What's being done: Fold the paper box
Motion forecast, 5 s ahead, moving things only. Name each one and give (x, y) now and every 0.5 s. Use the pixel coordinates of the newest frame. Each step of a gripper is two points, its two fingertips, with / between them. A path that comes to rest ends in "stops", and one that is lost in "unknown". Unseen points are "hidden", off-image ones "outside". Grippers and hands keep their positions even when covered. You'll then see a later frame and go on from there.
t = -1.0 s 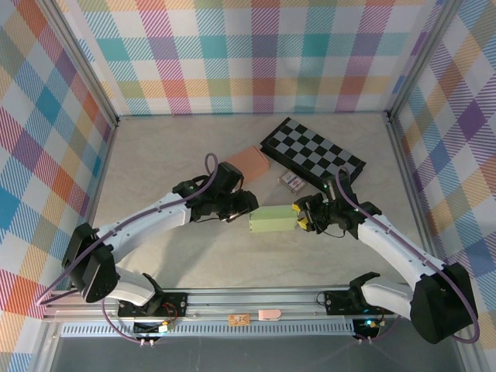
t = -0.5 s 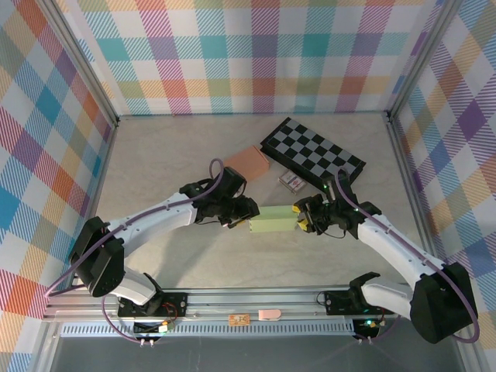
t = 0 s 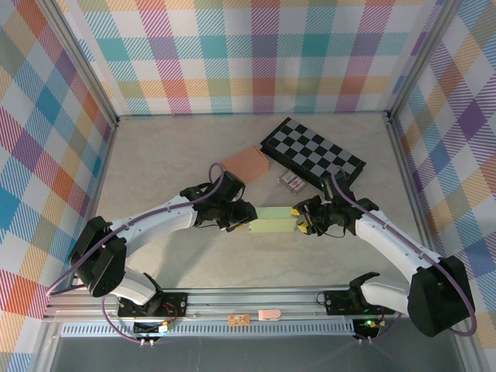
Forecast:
light green paper box: (273, 219) (274, 220) (274, 220) (274, 220) (273, 219) (270, 215) (261, 214) (251, 213) stops
robot's left gripper: (242, 223)/(253, 218) (244, 222)/(253, 218) (245, 222)/(254, 217) (235, 195)/(248, 186) (205, 190)/(218, 182) (203, 193)/(216, 185) (203, 194)/(216, 187) (201, 199)/(214, 193) (198, 199)/(211, 192) (185, 187)/(201, 177) (170, 184)/(195, 171)
robot's right gripper: (294, 213)/(299, 224) (294, 215)/(299, 226) (296, 215)/(301, 226) (288, 201)/(295, 222) (277, 203)/(281, 226) (272, 206)/(274, 219) (260, 203)/(264, 213) (255, 208)/(260, 219) (260, 203)/(272, 224) (303, 176)/(325, 194) (339, 178)/(368, 188)

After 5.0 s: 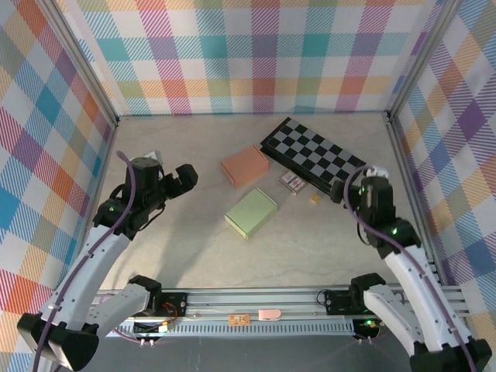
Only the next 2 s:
robot's left gripper: (164, 184)/(190, 172) (156, 195)/(183, 182) (152, 199)/(180, 187) (150, 205)/(177, 200) (156, 185)/(181, 181)
robot's right gripper: (340, 184)/(370, 192) (336, 200)/(364, 203) (334, 179)/(359, 182) (331, 180)/(356, 182) (329, 177)/(354, 177)

